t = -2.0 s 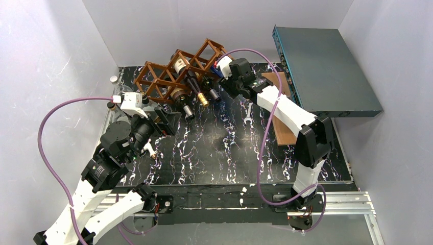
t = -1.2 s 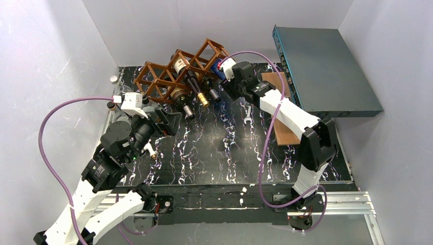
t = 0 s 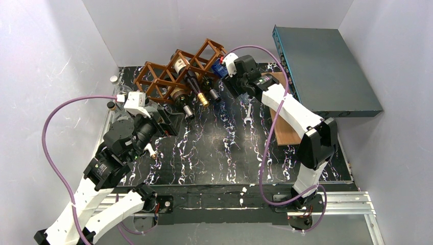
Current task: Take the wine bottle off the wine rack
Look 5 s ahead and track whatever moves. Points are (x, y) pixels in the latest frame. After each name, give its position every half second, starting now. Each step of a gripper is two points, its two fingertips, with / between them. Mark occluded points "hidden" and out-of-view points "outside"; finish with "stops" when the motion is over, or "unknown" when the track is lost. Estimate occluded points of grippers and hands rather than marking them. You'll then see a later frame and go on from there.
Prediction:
robot's left gripper: (164, 111)/(184, 113) (165, 111)/(185, 113) (166, 111)/(186, 113) (168, 111)/(188, 113) (199, 100)/(217, 96) (208, 85)/(221, 74) (212, 86)/(223, 73) (219, 83)/(228, 70) (222, 80)/(229, 69) (224, 80)/(229, 71) (227, 83)/(233, 74)

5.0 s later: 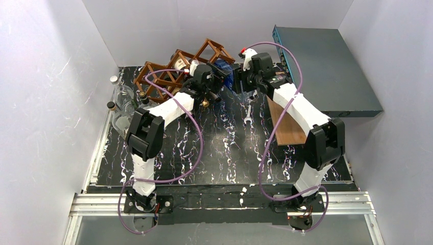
blue square glass bottle: (233, 80) (239, 84) (244, 94) (247, 106) (248, 113) (247, 120) (247, 125) (245, 126) (243, 126) (241, 126) (238, 133)
robot's left gripper: (225, 82)/(231, 73) (232, 84)/(238, 76) (236, 97)/(244, 86) (240, 109)/(247, 98) (241, 117)/(249, 105) (239, 125)/(248, 112) (238, 127)/(247, 114) (233, 132)/(242, 118) (229, 136)/(237, 122) (219, 137)/(230, 125) (200, 139)/(216, 139)
robot's right gripper: (232, 87)/(244, 83) (239, 91)/(252, 87) (244, 104)/(256, 97) (247, 115)/(260, 109) (250, 121)/(261, 114) (249, 128)/(259, 119) (247, 130)/(257, 121) (246, 131)/(255, 122) (246, 133)/(255, 124) (245, 136)/(254, 126) (243, 140)/(248, 127)

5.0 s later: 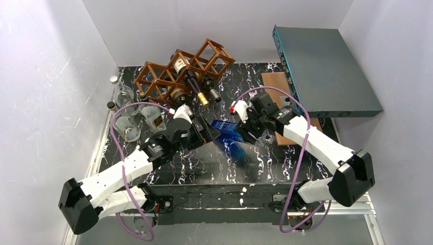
blue square glass bottle: (238, 133) (234, 135) (232, 136) (231, 138) (229, 140) (227, 141) (227, 141) (222, 141) (217, 136) (218, 134) (219, 133)
robot's left gripper: (205, 139)/(220, 134) (199, 137)/(212, 153) (217, 133)/(222, 154) (224, 131)/(228, 151) (225, 129)/(230, 148) (229, 132)/(232, 151) (233, 140)/(234, 151) (225, 138)/(228, 149) (217, 131)/(223, 141) (218, 127)/(226, 136) (219, 125)/(228, 133)
robot's right gripper: (244, 140)/(250, 128) (243, 142)/(245, 127) (244, 147)/(244, 132) (244, 147)/(244, 132) (242, 146)/(242, 131) (241, 148)/(239, 133) (241, 147)/(239, 132) (230, 141)/(229, 120) (226, 118)/(229, 101) (221, 110)/(230, 98) (220, 118)/(231, 107)

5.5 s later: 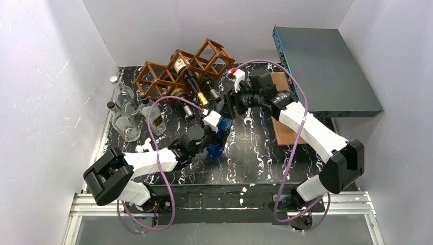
blue square glass bottle: (221, 133) (231, 116) (239, 90) (240, 79) (239, 74) stops
robot's left gripper: (219, 123)/(230, 131) (208, 116)/(225, 127) (192, 128)/(210, 137) (181, 134)/(199, 142) (182, 135)/(200, 143) (184, 130)/(202, 138) (187, 126)/(206, 134) (181, 128)/(201, 130) (179, 117)/(195, 114) (181, 112)/(195, 109) (182, 111)/(193, 108)
robot's right gripper: (219, 114)/(228, 107) (226, 102)/(236, 93) (235, 76)/(247, 69) (234, 64)/(246, 59) (230, 59)/(247, 52) (234, 52)/(251, 40) (238, 93)/(248, 76) (242, 132)/(247, 116) (241, 147)/(244, 130) (241, 151)/(243, 135) (242, 151)/(243, 135)

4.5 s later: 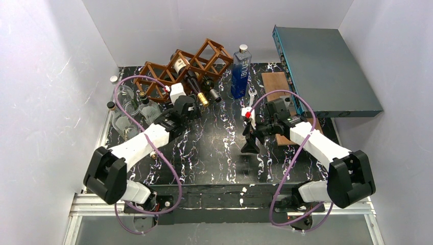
green wine bottle with tan label: hidden hidden hidden hidden hidden hidden (180, 101) (180, 104) (180, 107) (179, 110) (182, 119)
robot's left gripper: (182, 112)/(196, 109) (181, 111)/(193, 108) (182, 109)/(191, 106) (183, 108)/(190, 106) (183, 107)/(188, 106) (183, 112)/(187, 110) (184, 119)/(189, 118) (183, 126)/(188, 125) (181, 131)/(186, 130) (180, 135)/(185, 134) (182, 146)/(186, 146)

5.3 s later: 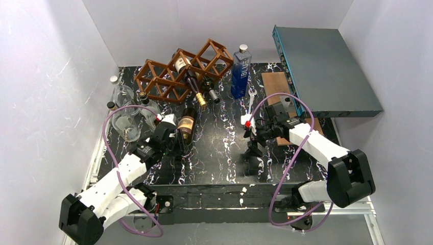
green wine bottle with tan label: (186, 127) (195, 137) (208, 143) (218, 145) (224, 146) (227, 146) (230, 147) (234, 148) (238, 146) (240, 144) (240, 143)
robot's left gripper: (183, 149)/(188, 148) (188, 155)/(192, 155) (195, 159)/(200, 159) (206, 159)/(210, 159) (212, 158)/(216, 158) (216, 156)/(220, 156) (217, 157)/(221, 156) (217, 153)/(228, 151) (210, 139)/(220, 144) (204, 131)/(214, 146) (203, 136)/(212, 155)
robot's right gripper: (244, 155)/(244, 138) (247, 153)/(242, 134) (241, 148)/(235, 129) (232, 151)/(225, 131) (230, 156)/(222, 137) (229, 158)/(221, 139) (229, 158)/(221, 141) (234, 160)/(227, 144) (237, 155)/(232, 138) stops

